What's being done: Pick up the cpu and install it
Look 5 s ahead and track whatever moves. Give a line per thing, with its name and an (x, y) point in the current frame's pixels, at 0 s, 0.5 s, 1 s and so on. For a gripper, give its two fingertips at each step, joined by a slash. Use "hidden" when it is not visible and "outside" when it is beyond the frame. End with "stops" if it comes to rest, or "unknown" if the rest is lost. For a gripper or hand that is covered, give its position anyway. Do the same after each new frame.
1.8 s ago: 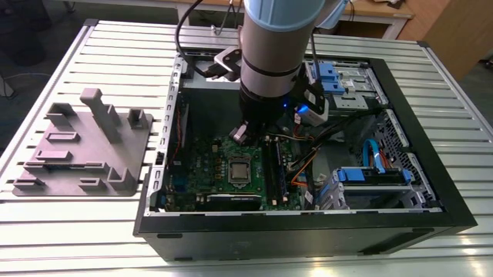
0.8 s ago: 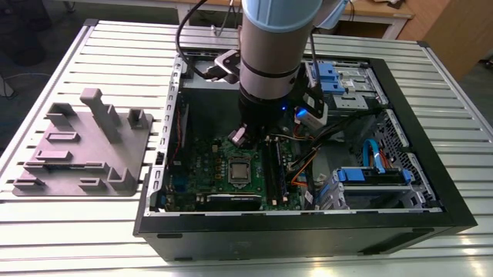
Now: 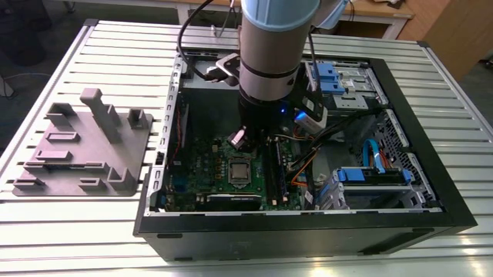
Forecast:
gripper: (257, 155)/(257, 155) (257, 157)/(257, 157) (257, 158)/(257, 158) (257, 159)/(257, 159) (256, 160)/(256, 160) (255, 161)/(255, 161) (255, 162)/(255, 162) (255, 163)/(255, 163) (255, 165)/(255, 165) (255, 167)/(255, 167) (255, 169)/(255, 169)

